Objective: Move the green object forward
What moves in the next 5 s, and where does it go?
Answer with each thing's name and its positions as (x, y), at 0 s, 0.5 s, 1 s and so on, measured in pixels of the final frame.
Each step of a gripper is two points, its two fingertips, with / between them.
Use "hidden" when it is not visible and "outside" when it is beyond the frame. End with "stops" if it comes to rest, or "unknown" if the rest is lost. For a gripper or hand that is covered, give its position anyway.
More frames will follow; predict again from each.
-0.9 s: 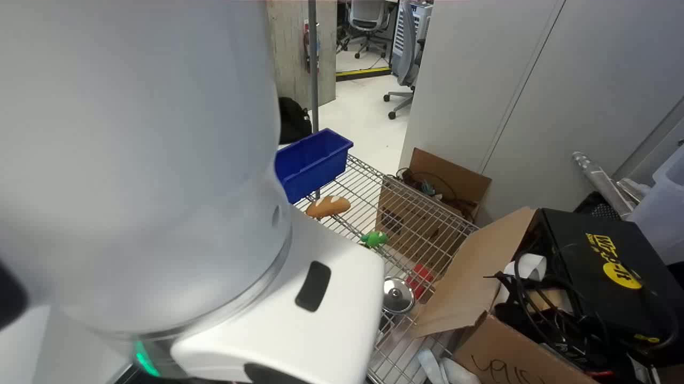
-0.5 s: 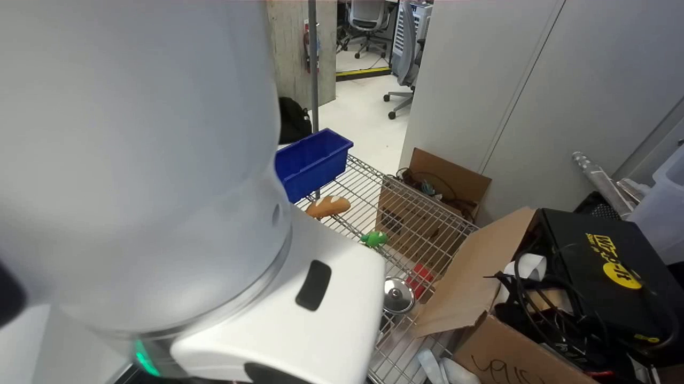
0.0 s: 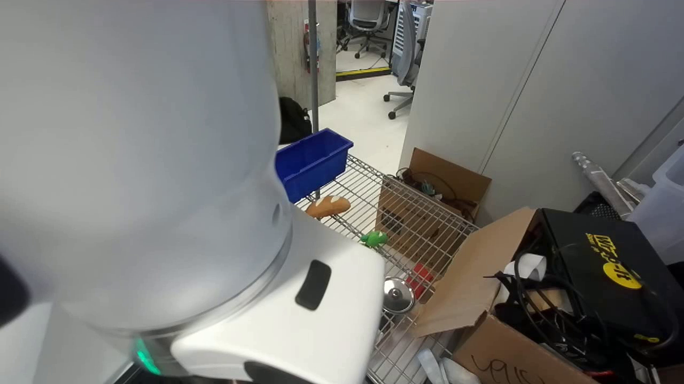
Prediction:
small green toy: (373, 239) (373, 239) (373, 239) (373, 239) (373, 239) (373, 239) (369, 231) (363, 220) (357, 209) (333, 216) (302, 233)
gripper: outside/(249, 341) (298, 350)/(277, 287) (333, 264)/(315, 231) (351, 254)/(336, 229) (369, 251)/(358, 229) (380, 244)/(371, 223) (379, 244)/(374, 233) (391, 222)/(390, 219) (373, 208)/(371, 205) (339, 222)/(337, 220) (311, 237)/(308, 235)

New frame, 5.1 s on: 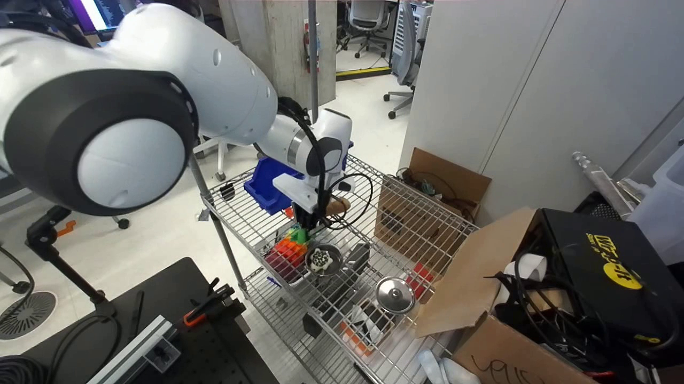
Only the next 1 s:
small green toy: (298, 236) (271, 256) (269, 266)
gripper: (307, 240)/(304, 238) (280, 262)/(273, 257) (275, 277)/(254, 266)

